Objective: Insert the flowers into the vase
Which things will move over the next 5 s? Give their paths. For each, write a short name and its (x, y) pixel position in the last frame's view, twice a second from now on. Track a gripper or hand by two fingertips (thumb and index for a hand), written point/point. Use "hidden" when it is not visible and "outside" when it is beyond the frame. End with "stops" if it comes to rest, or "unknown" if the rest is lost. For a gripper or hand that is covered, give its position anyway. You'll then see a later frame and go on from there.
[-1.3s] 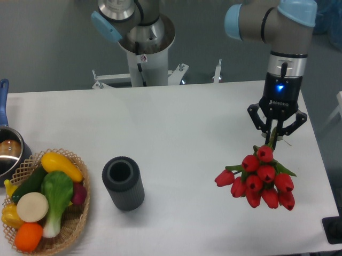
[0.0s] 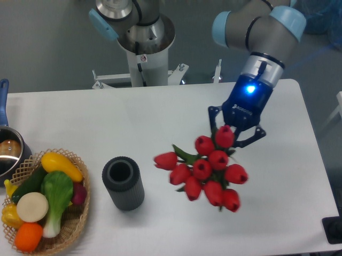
red tulip bouquet: (206, 169) (141, 149) (102, 117) (98, 115) (94, 114) (100, 122) (103, 131) (106, 140) (108, 149) (110, 155) (111, 157)
gripper: (218, 159)/(215, 157) (162, 161)/(159, 158) (121, 144)/(119, 141) (104, 140)/(102, 137) (109, 142)/(107, 139) (115, 149)/(112, 146) (115, 154)/(113, 151) (117, 159)/(115, 155) (120, 167)/(118, 163) (121, 170)/(119, 167) (121, 171)/(119, 168)

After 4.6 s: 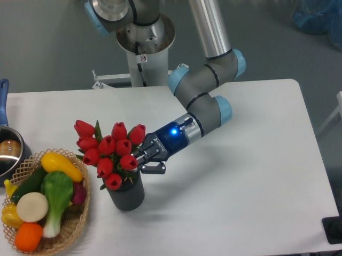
red tulip bouquet: (111, 156) (110, 156) (108, 154) (107, 154) (100, 170) (102, 169) (102, 170) (105, 168) (119, 165) (143, 161) (143, 161)
dark grey ribbed vase: (123, 183) (123, 183) (123, 183) (123, 183) (123, 183) (123, 183) (123, 183) (126, 181) (136, 179) (153, 179) (153, 179)
human hand: outside outside outside outside outside outside outside outside (121, 209)/(152, 191) (133, 235)/(161, 214) outside
gripper: (121, 171)/(119, 167) (121, 171)/(119, 167) (119, 168)/(116, 164) (119, 169)/(115, 164) (122, 172)/(115, 161) (123, 172)/(115, 161) (160, 171)/(139, 146) (217, 163)/(190, 144) (312, 108)/(277, 103) (338, 52)/(303, 50) outside

